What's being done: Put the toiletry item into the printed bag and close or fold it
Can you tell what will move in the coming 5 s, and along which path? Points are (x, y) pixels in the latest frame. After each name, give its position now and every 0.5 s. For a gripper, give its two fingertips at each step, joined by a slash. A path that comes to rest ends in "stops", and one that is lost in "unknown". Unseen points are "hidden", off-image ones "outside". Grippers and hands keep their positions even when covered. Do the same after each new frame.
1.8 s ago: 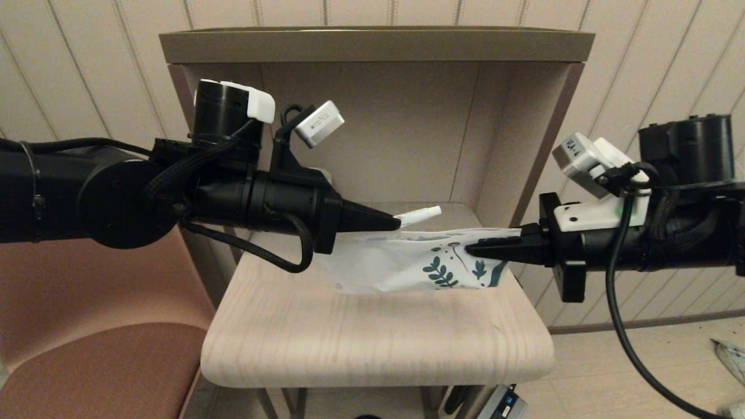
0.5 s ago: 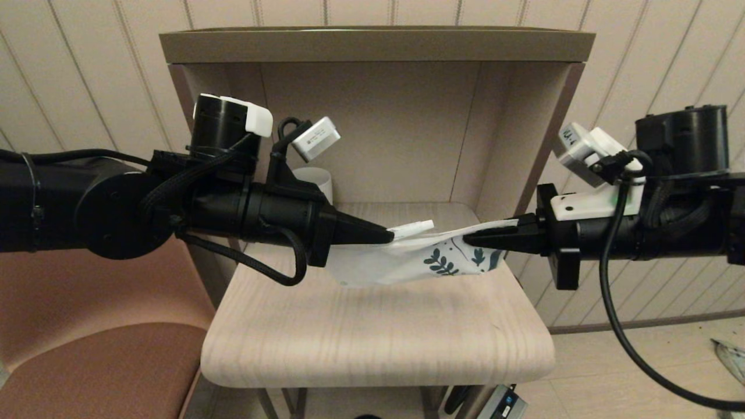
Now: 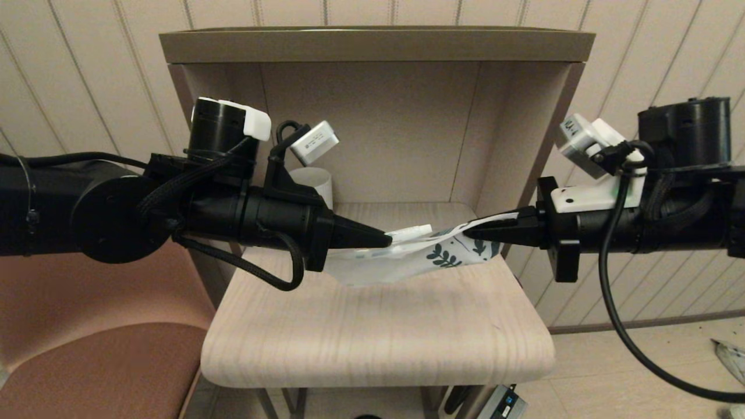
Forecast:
white toiletry stick: (402, 236) (386, 207) (383, 211) (383, 216) (382, 226) (381, 226) (381, 216) (382, 207) (382, 205) (382, 209) (385, 225)
white leaf-printed zip bag: (409, 251) (407, 248) (407, 248) (405, 247) (400, 247) (398, 251) (397, 257) (396, 262) (396, 253) (397, 243) (396, 247)
robot's left gripper: (392, 237)/(392, 238) (377, 208)/(378, 209) (371, 218)/(372, 219) (374, 217)/(375, 217) (373, 229)/(373, 230) (370, 232)/(371, 233) (366, 237)/(366, 238) (370, 212)/(371, 213) (371, 203)/(372, 204) (373, 211)/(374, 212) (375, 224)/(376, 225)
robot's right gripper: (464, 234)/(464, 232) (464, 241)/(464, 239) (461, 239)/(461, 237) (460, 239)/(460, 237) (458, 230)/(458, 228) (456, 227)/(457, 225) (451, 226)/(452, 224) (451, 247)/(451, 245) (454, 236)/(454, 234) (452, 239)/(452, 237) (448, 242)/(449, 239)

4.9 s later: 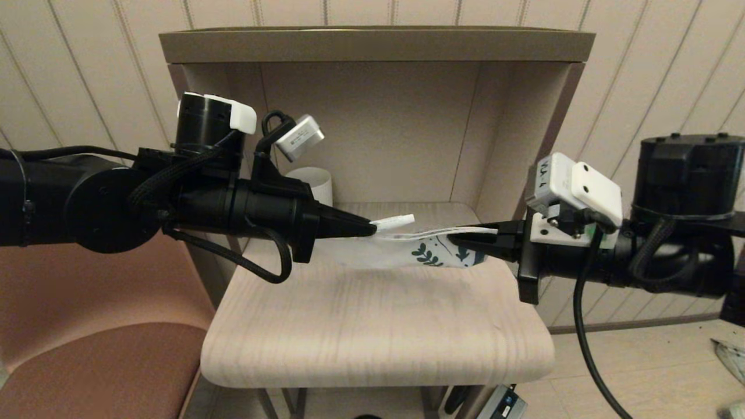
white toiletry stick: (385, 225) (386, 230) (387, 236) (389, 240) (394, 242) hidden hidden hidden hidden hidden hidden
white leaf-printed zip bag: (396, 247) (395, 245) (395, 244) (395, 244) (395, 242) (394, 240) (395, 240) (388, 250) (385, 233) (382, 217) (380, 222)
robot's left gripper: (375, 225)/(376, 225) (374, 219)/(374, 220) (376, 236)/(377, 237) (378, 241)/(379, 242) (385, 243)/(385, 244) (383, 236)/(392, 249) (365, 203)/(385, 232) (270, 198)/(279, 223) (261, 230)/(268, 261) (286, 219)/(291, 252) (300, 214)/(304, 250)
robot's right gripper: (449, 241)/(449, 239) (445, 244)/(446, 241) (444, 239)/(444, 237) (443, 238)/(444, 235) (439, 237)/(439, 235) (437, 236)/(438, 234) (438, 243)/(439, 241) (436, 237)/(437, 235) (437, 212)/(438, 211) (440, 202)/(441, 200) (438, 208)/(439, 206)

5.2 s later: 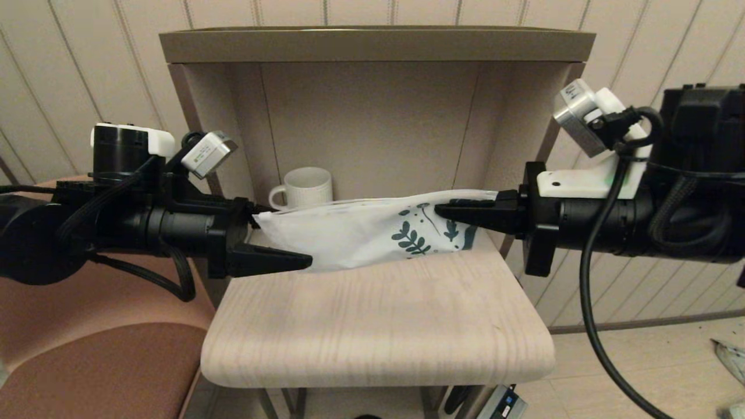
robot's left gripper: (309, 219)/(311, 256) (314, 219)/(315, 259) (318, 220)/(319, 260) (322, 226)/(323, 245) (324, 234)/(324, 235) (325, 231)/(326, 231) (325, 231)/(325, 231) (326, 232)/(326, 233) stops
robot's right gripper: (436, 213)/(437, 211) (435, 212)/(436, 210) (436, 212)/(437, 210) (436, 212)/(437, 211) (436, 214)/(437, 212) (438, 208)/(438, 206) (442, 201)/(443, 200) (437, 218)/(438, 216) (439, 207)/(440, 205) (463, 190)/(464, 189) (461, 206)/(462, 205)

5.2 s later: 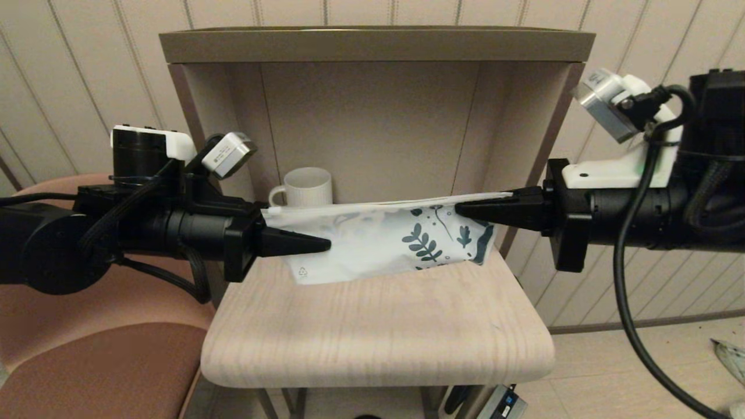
white leaf-printed zip bag: (385, 237) (380, 233) (382, 237) (381, 237) (380, 235) (386, 254) (405, 265) (430, 265) (446, 265) stops
robot's left gripper: (326, 237)/(326, 238) (326, 237)/(326, 238) (327, 237)/(327, 238) (327, 238)/(327, 238) (327, 238)/(327, 239) (333, 255)/(333, 256) (350, 268)/(350, 269) (373, 258)/(373, 259) (390, 264)/(390, 265) stops
robot's right gripper: (461, 209)/(462, 207) (460, 216)/(463, 208) (462, 219)/(462, 218) (462, 222)/(462, 220) (458, 243)/(466, 214) (479, 236)/(489, 190) (473, 182)/(491, 159) (428, 174)/(445, 156) (409, 178)/(410, 177) (403, 211)/(404, 209) (363, 231)/(384, 201)

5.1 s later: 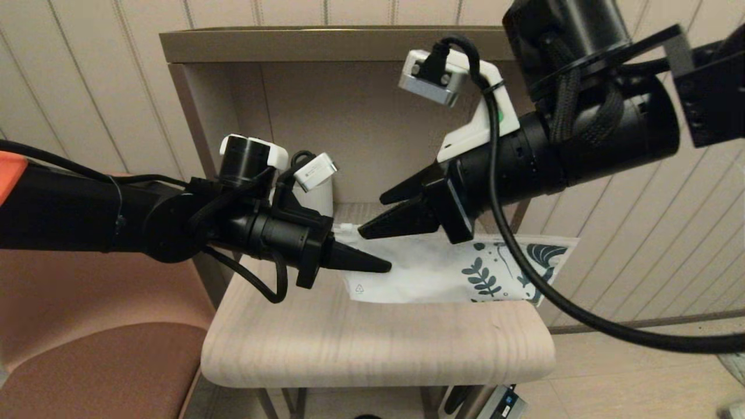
robot's right gripper: (357, 237)/(380, 204) (334, 262)/(364, 218) (328, 267)/(354, 223) (334, 271)/(358, 227) (336, 263)/(354, 230) (345, 248)/(346, 246) (345, 249)/(346, 247) (341, 256)/(350, 239) (333, 268)/(351, 234) (329, 273)/(350, 232) (325, 276)/(345, 233)

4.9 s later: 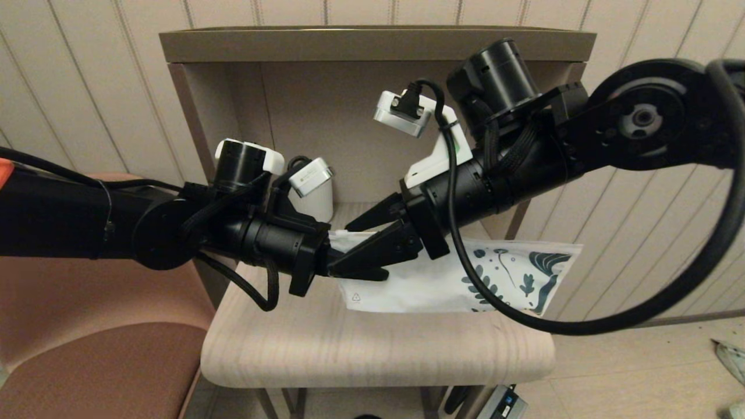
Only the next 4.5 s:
robot's right gripper: (325, 276)/(345, 233) (326, 274)/(346, 232) (331, 260)/(341, 239) (336, 249)/(337, 247) (347, 249)/(348, 247) (363, 239)/(364, 237) (363, 238)/(363, 236) (364, 235)/(364, 233) (363, 238)/(363, 236) (360, 242)/(361, 240)

